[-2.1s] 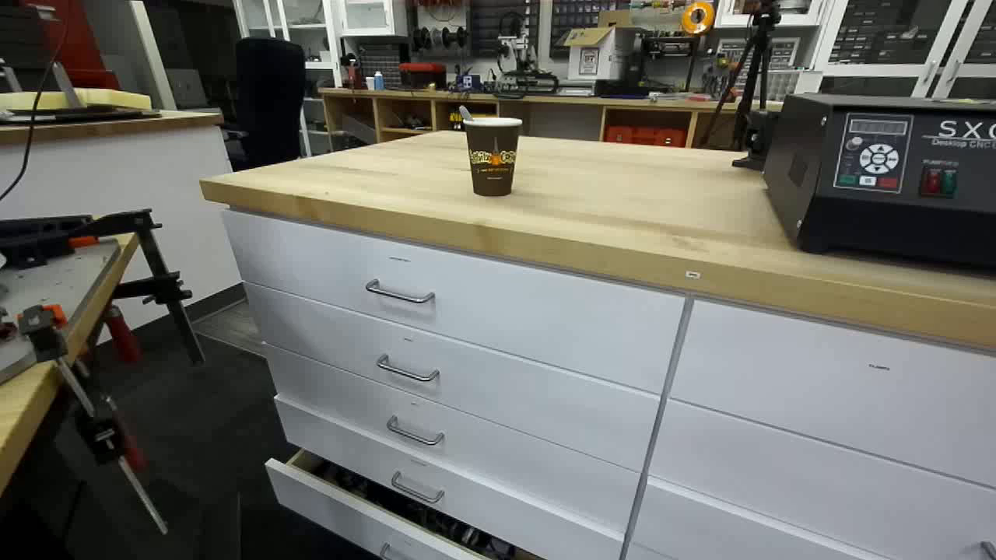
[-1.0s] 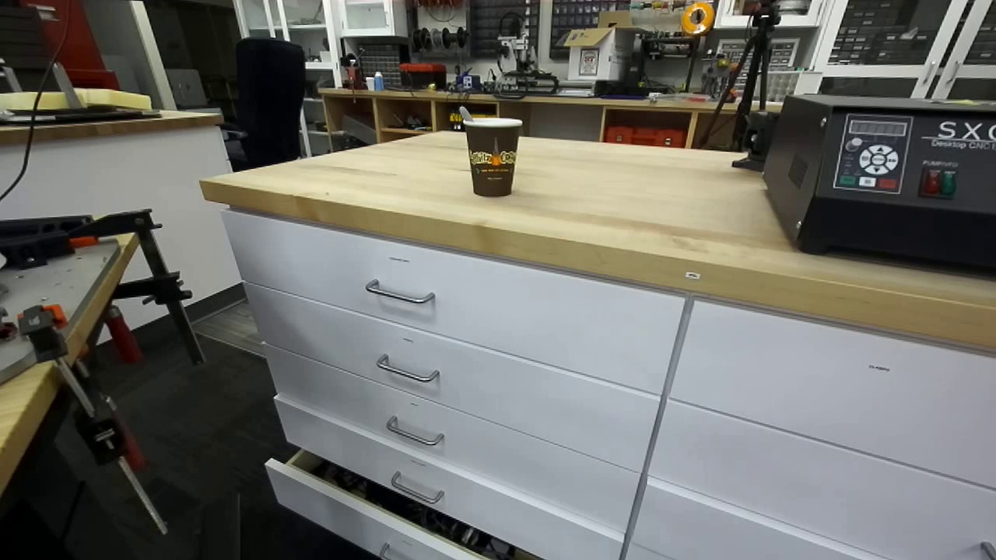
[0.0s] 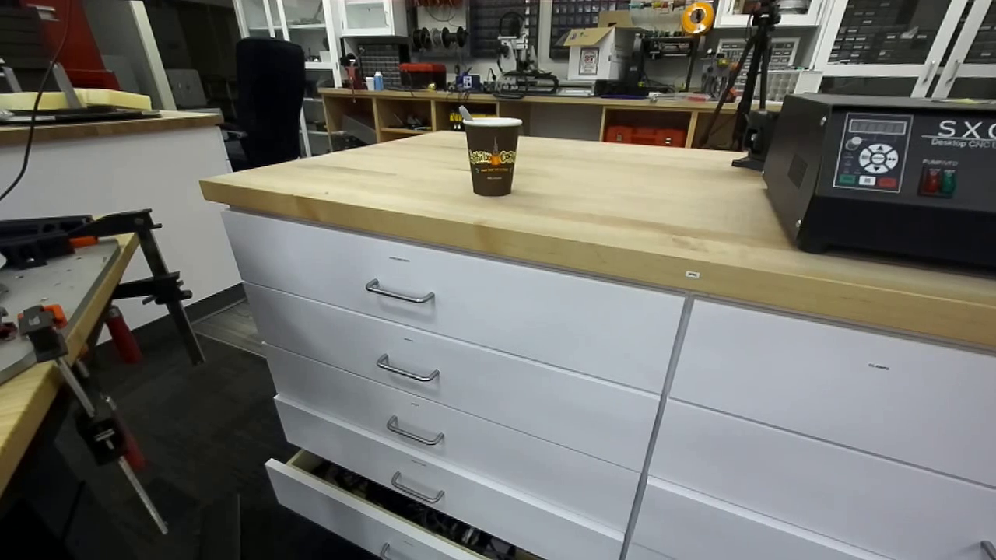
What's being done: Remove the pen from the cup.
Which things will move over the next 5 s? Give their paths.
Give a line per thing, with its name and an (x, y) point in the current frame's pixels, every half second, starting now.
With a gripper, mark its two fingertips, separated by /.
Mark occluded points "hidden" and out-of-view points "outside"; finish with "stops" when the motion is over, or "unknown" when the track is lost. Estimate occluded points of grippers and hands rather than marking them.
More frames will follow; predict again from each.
black robot gripper: outside (411, 51)/(437, 48) (422, 74)/(452, 70) (415, 124)/(445, 118) (422, 128)/(453, 121) (450, 116)/(479, 111) (464, 115)/(489, 110) (475, 125)/(490, 122) (486, 129)/(497, 124) (477, 128)/(498, 123) (465, 108)/(494, 105)

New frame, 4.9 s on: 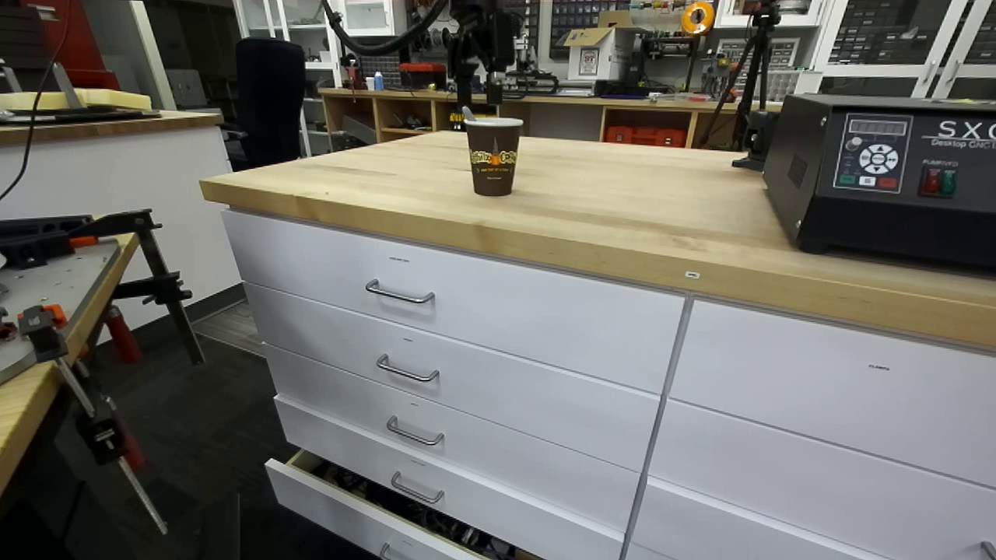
gray marker pen with black cap: (484, 146) (484, 146) (484, 146) (484, 146) (484, 146) (483, 146) (483, 145) (482, 132) (480, 96) (464, 56) (420, 67)
black robot gripper: (464, 109)/(495, 106) (470, 106)/(491, 101) (459, 104)/(482, 98) (456, 103)/(479, 97) (452, 104)/(475, 100) (453, 110)/(471, 105) (455, 116)/(467, 111) (456, 106)/(464, 101) (455, 64)/(464, 60) (437, 30)/(446, 27) (398, 24)/(411, 21)

